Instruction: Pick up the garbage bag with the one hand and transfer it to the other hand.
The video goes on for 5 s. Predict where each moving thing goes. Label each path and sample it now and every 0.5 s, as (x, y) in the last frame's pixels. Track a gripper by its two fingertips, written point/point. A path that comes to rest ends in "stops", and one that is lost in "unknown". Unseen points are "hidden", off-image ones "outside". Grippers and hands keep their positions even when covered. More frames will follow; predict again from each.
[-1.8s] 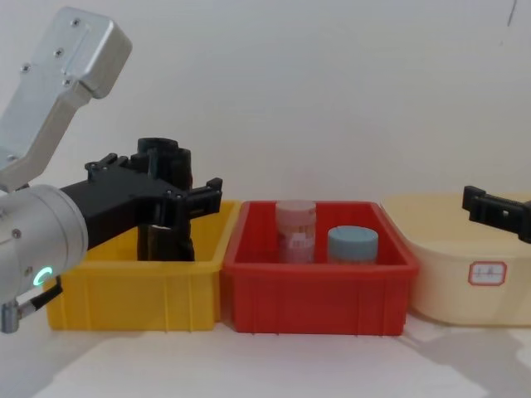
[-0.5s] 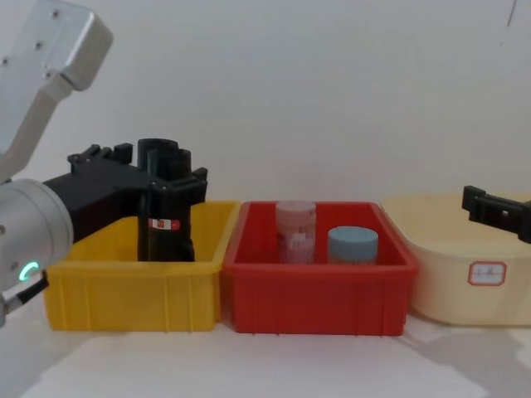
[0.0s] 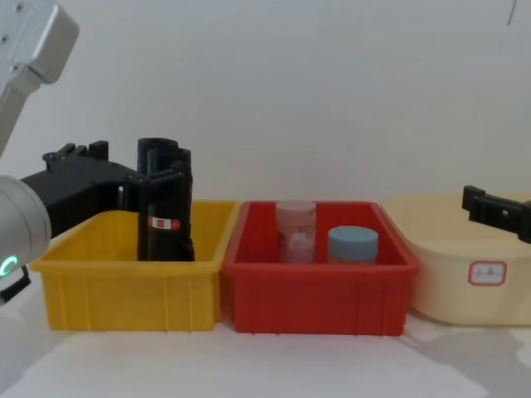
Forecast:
black garbage bag roll: (170, 228) (170, 228) (170, 228) (175, 227) (181, 226) (190, 168) (236, 97) (320, 68) (386, 69) (408, 80) (409, 84)
robot's left gripper: (113, 148)/(185, 169) (123, 159)/(191, 175) (147, 154)/(212, 171) (166, 156)/(215, 168) (179, 157)/(208, 163) (186, 108)/(211, 114) (240, 15)/(265, 22) outside outside outside outside
robot's right gripper: (465, 190)/outside (465, 190)/outside (465, 190)/outside (465, 190)/outside (465, 190)/outside (465, 190)/outside (465, 190)/outside (465, 190)/outside (465, 190)/outside (465, 190)/outside (466, 178)/outside

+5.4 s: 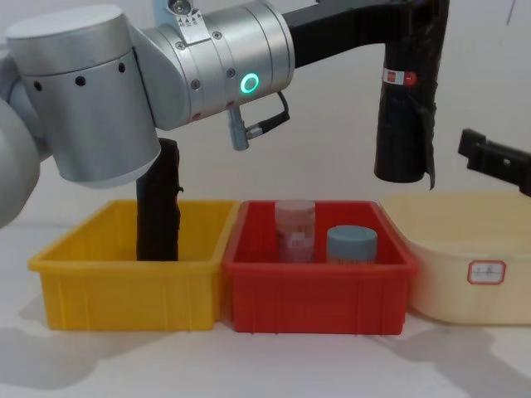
black garbage bag roll: (409, 86) (409, 86) (409, 86) (409, 86) (409, 86) (409, 86) (409, 86) (409, 86) (412, 90) (414, 95) (439, 91)
robot's right gripper: (463, 134)/outside (440, 103)/(517, 89) (420, 108)/(497, 91) (403, 109)/(479, 92) (386, 108)/(461, 90) (372, 111)/(445, 94) (361, 111)/(431, 95) (363, 116)/(419, 103) (370, 120)/(409, 112) (370, 128)/(408, 119) (393, 121)/(431, 115)

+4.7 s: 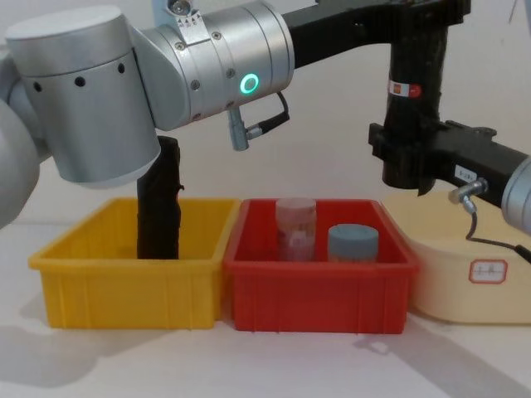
black garbage bag roll: (415, 97) (455, 86) (519, 80) hidden hidden hidden hidden hidden hidden hidden hidden
robot's left gripper: outside outside outside outside outside outside outside outside/(351, 8) (178, 39)/(254, 56) (144, 58)/(221, 76) (134, 63)/(211, 83)
robot's right gripper: (375, 127)/(412, 119) (414, 116)/(451, 112) (487, 110)/(525, 107) outside outside outside outside (482, 161)/outside (392, 173)/(455, 146) (327, 182)/(391, 157) (309, 190)/(371, 172)

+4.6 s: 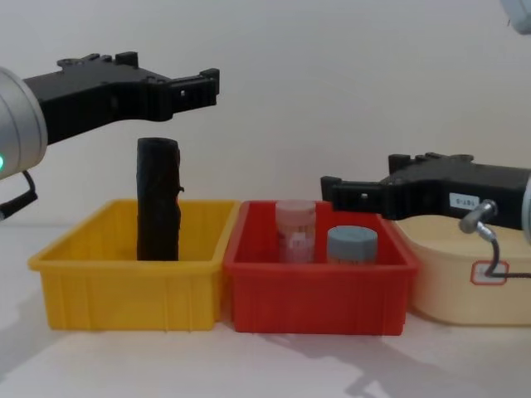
toothpick jar with blue lid: (352, 269) (352, 269) (352, 269) (352, 269) (352, 269) (352, 269) (352, 269) (354, 264) (358, 244) (379, 163) (420, 125)
robot's left gripper: (141, 60)/(218, 79) (133, 64)/(210, 83) stops
robot's right gripper: (321, 183)/(385, 159) (308, 193)/(370, 176) (309, 200)/(369, 180) (316, 204)/(375, 178) (325, 226)/(381, 197) (326, 236)/(382, 209) (320, 243)/(375, 218) (325, 240)/(364, 224) (332, 212)/(371, 199) (356, 117)/(397, 113) (434, 57)/(477, 56)

